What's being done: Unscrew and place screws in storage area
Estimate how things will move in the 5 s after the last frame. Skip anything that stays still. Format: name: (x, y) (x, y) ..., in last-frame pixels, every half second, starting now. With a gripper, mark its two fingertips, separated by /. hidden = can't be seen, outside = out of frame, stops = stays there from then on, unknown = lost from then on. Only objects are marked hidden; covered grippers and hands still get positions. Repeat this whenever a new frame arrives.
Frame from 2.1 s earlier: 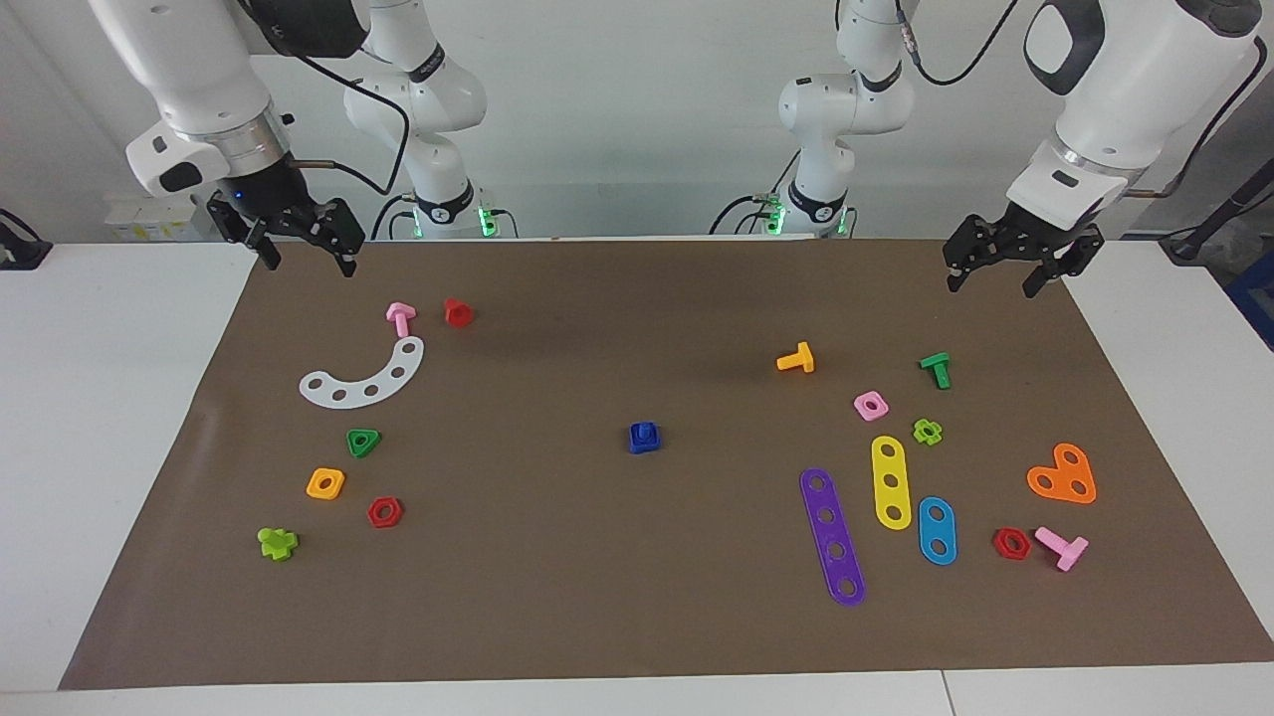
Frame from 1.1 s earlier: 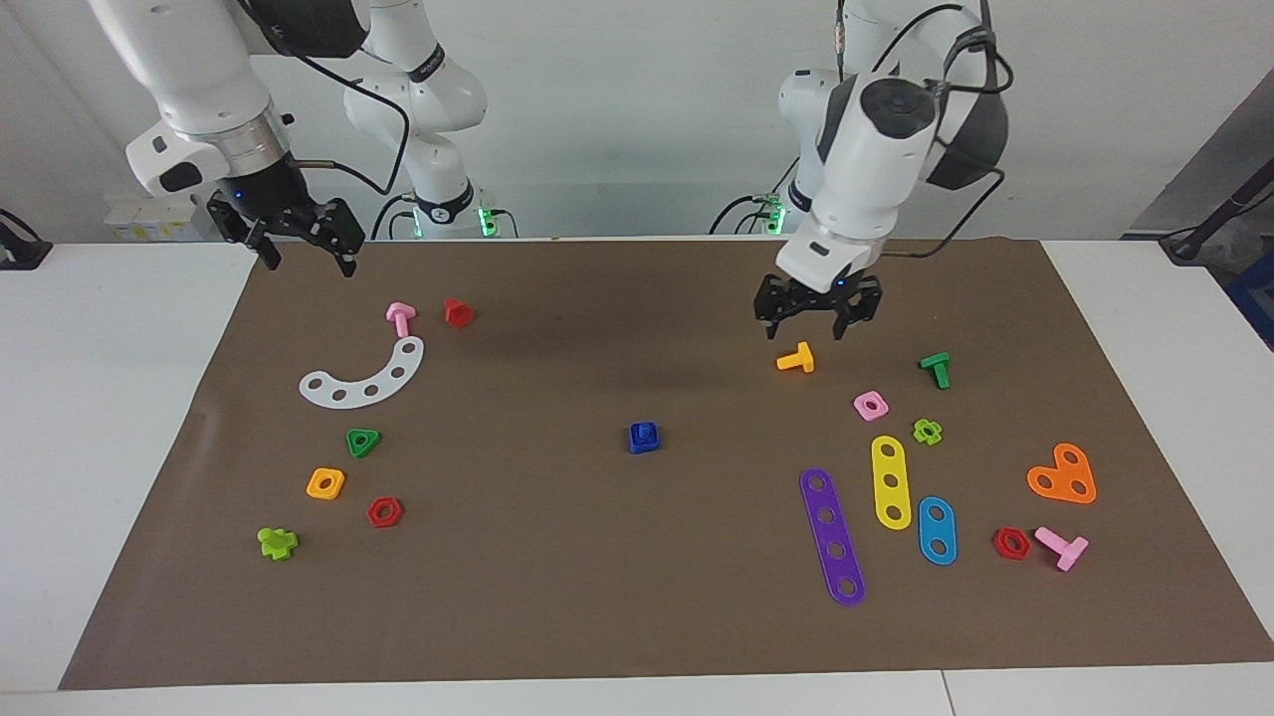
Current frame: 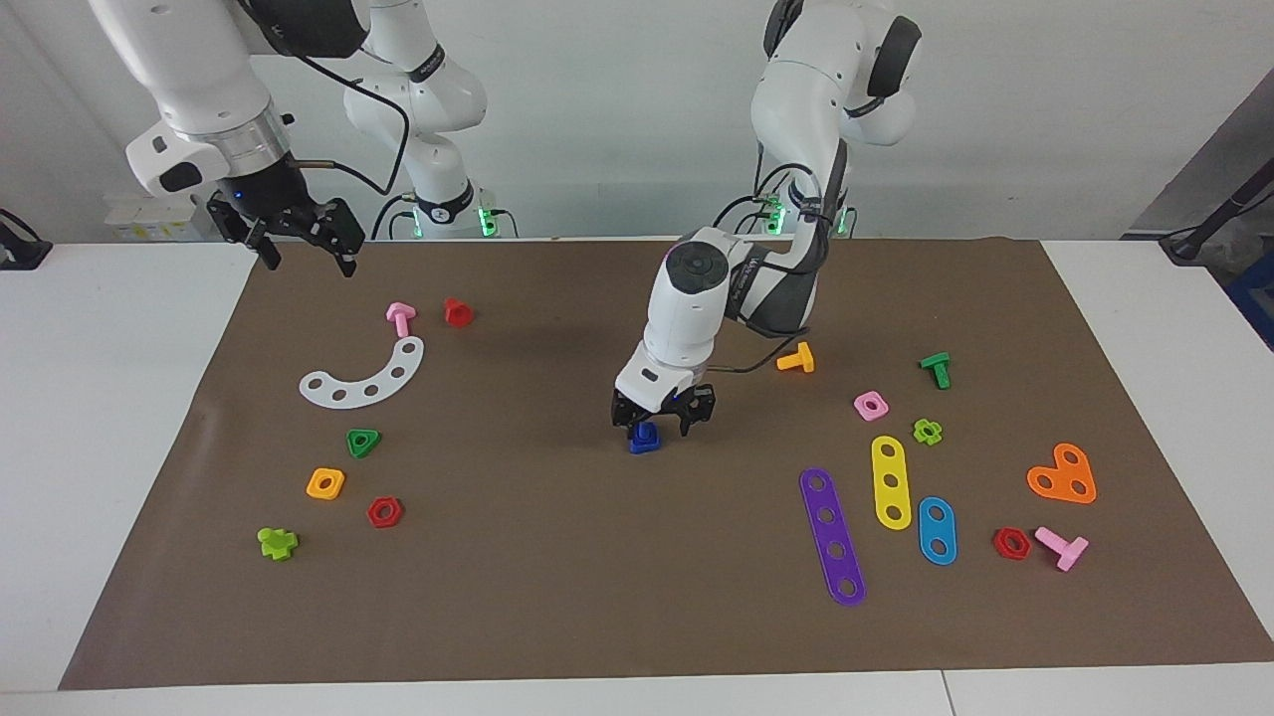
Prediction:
blue square nut: (643, 434) (643, 434) (643, 434) (649, 430) (667, 432) (750, 451) (809, 443) (820, 438) stops
robot's left gripper: (630, 435)/(679, 432) (623, 440)/(667, 438) (626, 438)/(659, 436) (633, 432)/(660, 431) (636, 427)/(663, 425) (754, 456)/(782, 452) (804, 438)/(830, 440) (815, 436)/(860, 440) (908, 394)/(971, 394) (948, 313)/(1018, 310) (938, 303)/(1007, 302)
robot's right gripper: (277, 264)/(347, 271) (277, 264)/(347, 271) (277, 264)/(347, 271) (277, 264)/(347, 271) (277, 264)/(347, 271) (277, 264)/(347, 271) (277, 264)/(347, 271) (277, 264)/(347, 271) (277, 264)/(347, 271) (347, 300)/(419, 298) (559, 398)/(621, 400)

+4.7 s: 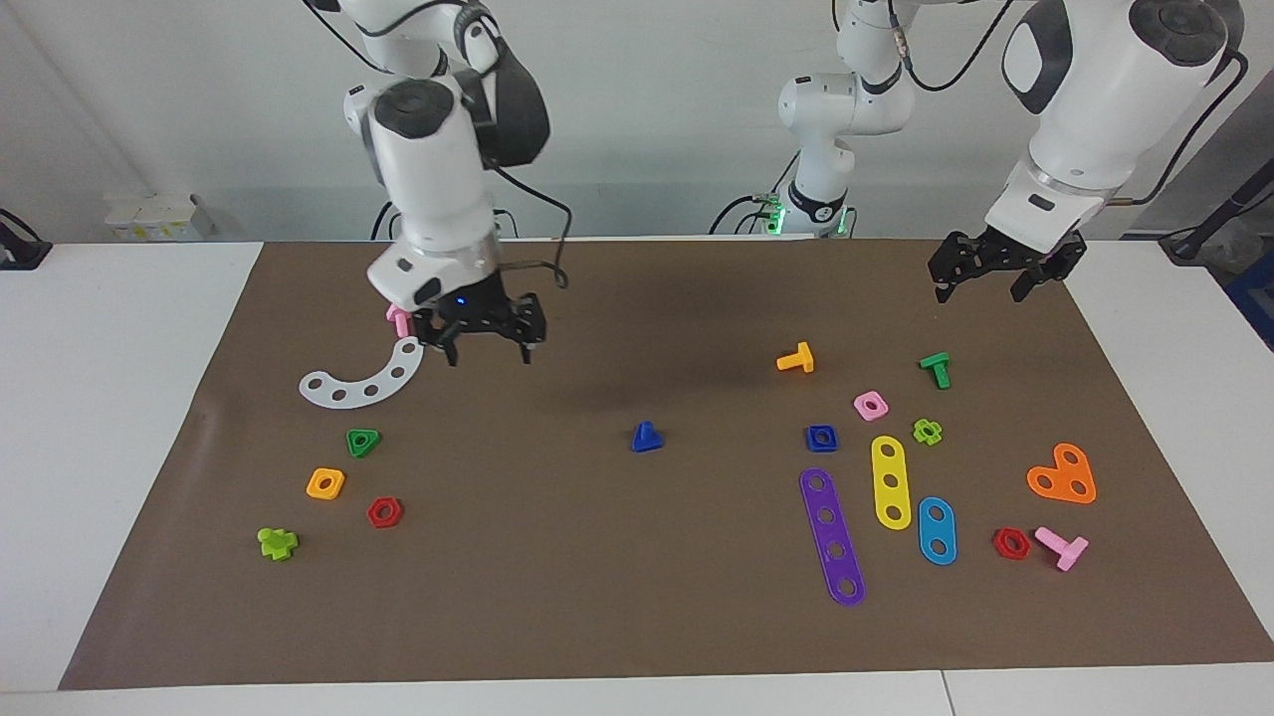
blue triangle-head screw: (647, 438) (647, 438) (647, 438) (647, 438) (647, 438) (599, 440) (455, 442) (409, 437) stops
robot's right gripper: (452, 359)/(520, 357) (610, 412)/(668, 413) (623, 433)/(670, 432) (631, 433)/(663, 432) (642, 434)/(652, 433) (621, 433)/(633, 433) (432, 435)/(444, 434) (402, 432)/(413, 432) (378, 434)/(419, 432) (297, 354)/(365, 357) (257, 258)/(327, 264)

